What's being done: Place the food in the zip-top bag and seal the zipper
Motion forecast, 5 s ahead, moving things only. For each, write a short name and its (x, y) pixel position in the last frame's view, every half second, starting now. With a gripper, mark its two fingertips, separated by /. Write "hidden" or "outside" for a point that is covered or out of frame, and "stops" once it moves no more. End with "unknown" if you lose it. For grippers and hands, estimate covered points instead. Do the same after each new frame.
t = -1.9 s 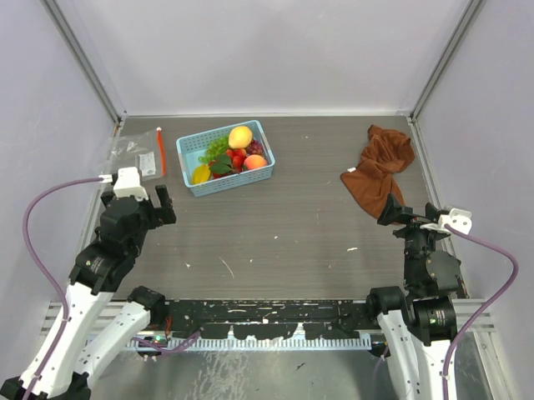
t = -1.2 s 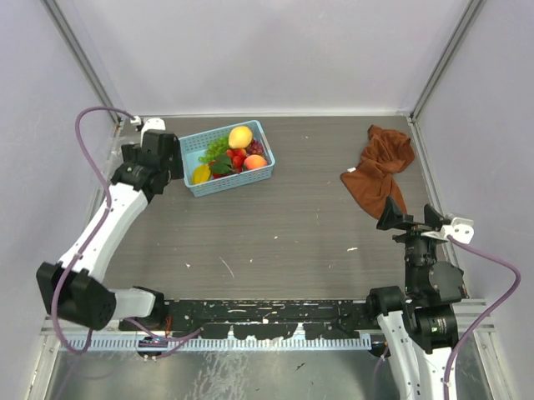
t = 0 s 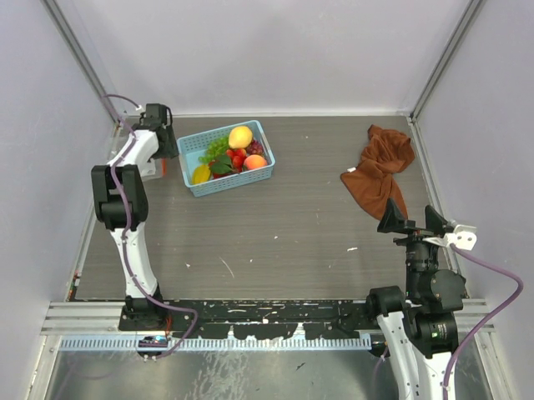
clear zip-top bag with orange zipper: (136, 157) (134, 158) (132, 160) (141, 156) (184, 151) (230, 158) (270, 179) (276, 187) (272, 188) stops
robot's left gripper: (150, 161)/(169, 157) (155, 164)/(157, 164) (142, 150)/(143, 150) (145, 141)/(146, 141) (176, 146)/(177, 146) (230, 172)/(232, 173) (261, 197)/(262, 198) (272, 209)/(273, 210) stops
robot's right gripper: (390, 197)/(426, 203) (390, 197)/(425, 203) (377, 195)/(412, 198) (350, 191)/(379, 193) (333, 189)/(360, 187) (306, 192)/(329, 187) (291, 184)/(315, 181) (295, 177)/(317, 181) (303, 185)/(322, 190) (301, 181)/(320, 186) (301, 185)/(317, 190)

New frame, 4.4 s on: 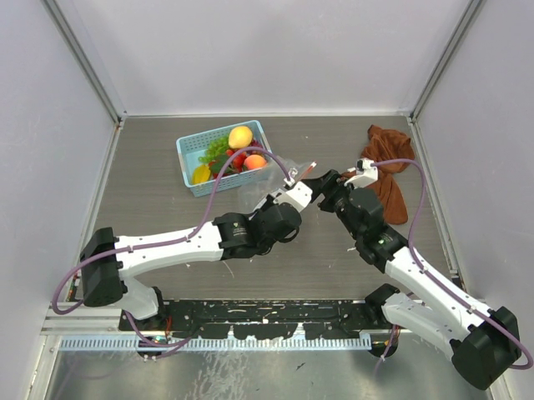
clear zip-top bag with orange zipper: (272, 188) (271, 190) (270, 192) (270, 196) (270, 198) (271, 198) (271, 198) (270, 198) (270, 198) (270, 199) (267, 202)
robot's right gripper: (302, 181)/(320, 187) (301, 184)/(317, 190) (300, 187)/(315, 193) (291, 193)/(306, 198) (292, 195)/(302, 199) (302, 191)/(315, 196) (303, 197)/(315, 202) (302, 197)/(313, 202) (303, 195)/(314, 200) (301, 197)/(313, 202) (298, 201)/(309, 206)

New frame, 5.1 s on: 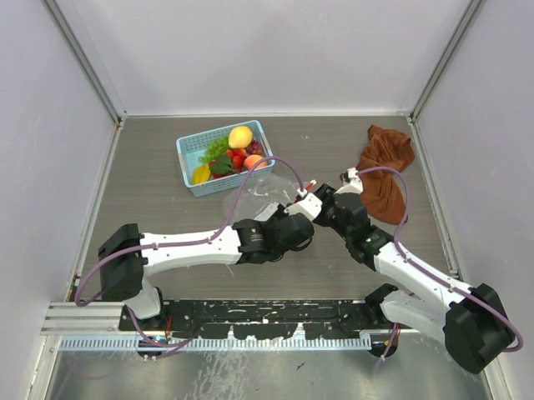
clear zip-top bag with orange zipper: (266, 203) (265, 204) (267, 205) (267, 208) (267, 213) (264, 215) (264, 215) (262, 213) (259, 211) (262, 208) (276, 198)
robot's left gripper: (280, 219)/(281, 220) (281, 220)/(282, 221) (283, 222)/(284, 222) (283, 220)/(290, 225) (277, 212)/(294, 222) (278, 210)/(295, 219) (277, 211)/(294, 219) (274, 210)/(284, 214) (275, 213)/(276, 213) (273, 206)/(274, 207) (263, 196)/(264, 197)
robot's right gripper: (296, 202)/(308, 207) (293, 202)/(304, 207) (293, 203)/(299, 205) (296, 202)/(297, 202) (295, 203)/(295, 203) (293, 203)/(293, 203) (293, 203)/(293, 203) (293, 205)/(293, 205) (285, 207)/(289, 208) (277, 209)/(286, 211) (296, 193)/(297, 193)

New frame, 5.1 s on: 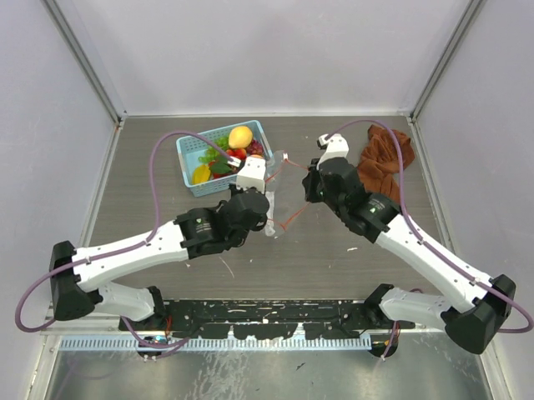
clear zip-top bag with orange zipper: (281, 195) (285, 201) (284, 210) (280, 213) (275, 210) (270, 208) (271, 208) (282, 207) (294, 204) (298, 201) (299, 199)
robot's left gripper: (258, 194)/(259, 194) (257, 205)/(258, 206) (254, 207)/(266, 209) (248, 197)/(269, 199) (245, 199)/(251, 199) (245, 200)/(246, 200) (249, 198)/(250, 198) (254, 197)/(255, 197) (262, 200)/(270, 200) (252, 192)/(273, 193) (227, 176)/(253, 174)
robot's right gripper: (305, 181)/(305, 181) (313, 183)/(313, 183) (294, 193)/(295, 193) (281, 196)/(281, 196) (293, 188)/(294, 188) (295, 189)/(298, 187) (287, 199)/(298, 195) (313, 190)/(314, 190) (316, 184)/(316, 184) (313, 185)/(313, 185) (309, 184)/(310, 184)

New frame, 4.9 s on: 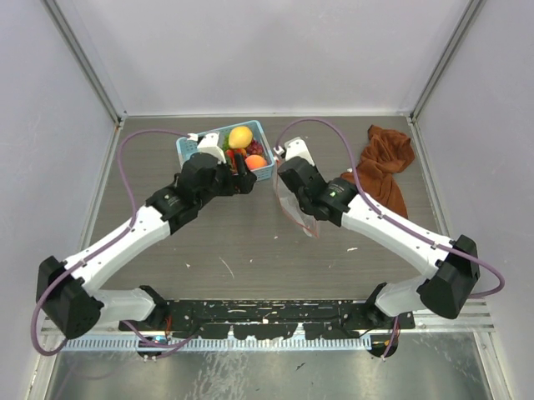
clear zip-top bag with orange zipper: (299, 199) (299, 198) (298, 196) (297, 198) (295, 202) (291, 200) (288, 194) (298, 192) (306, 195) (315, 191) (315, 191)
robot's left gripper: (228, 177)/(254, 175) (228, 167)/(256, 167) (238, 184)/(261, 179) (261, 192)/(281, 188) (265, 194)/(267, 194) (262, 195)/(263, 194) (260, 197)/(261, 197) (268, 198)/(269, 198) (271, 208)/(274, 208) (259, 195)/(273, 194) (237, 160)/(259, 161)
robot's right gripper: (309, 184)/(310, 184) (309, 183)/(309, 183) (305, 182)/(305, 182) (300, 184)/(300, 184) (300, 186)/(301, 185) (285, 201)/(296, 196) (303, 192)/(303, 192) (326, 179)/(326, 179) (319, 187)/(319, 187) (316, 191)/(316, 191) (315, 191)/(315, 191)

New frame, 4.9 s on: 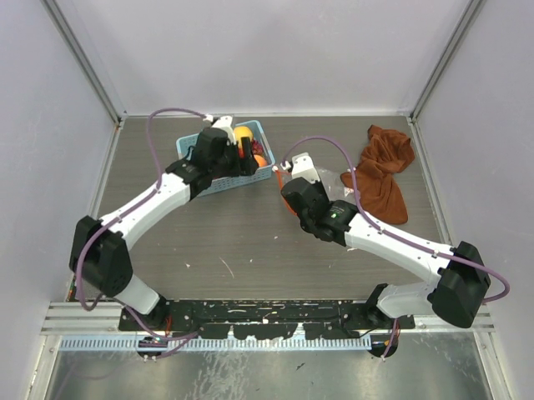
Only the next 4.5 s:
clear zip-top bag with orange zipper: (315, 191) (315, 191) (315, 191) (315, 191) (315, 191) (315, 191) (314, 191) (310, 190) (305, 194) (301, 199)
orange peach: (255, 163) (256, 164) (255, 167) (251, 173) (247, 175) (245, 176) (241, 172) (241, 183) (255, 188) (269, 194)
robot's left gripper: (237, 166)/(258, 165) (238, 156)/(259, 162) (245, 160)/(265, 167) (248, 169)/(267, 176) (242, 175)/(262, 181) (239, 177)/(258, 182) (234, 167)/(254, 171) (233, 179)/(253, 176) (255, 188)/(273, 184) (262, 191)/(279, 184)
robot's right gripper: (315, 191)/(315, 191) (314, 191)/(314, 190) (313, 191)/(313, 191) (312, 191)/(312, 191) (312, 191)/(312, 191) (312, 191)/(312, 191) (312, 191)/(312, 191) (309, 189)/(309, 189) (303, 191)/(303, 191) (295, 194)/(295, 194)

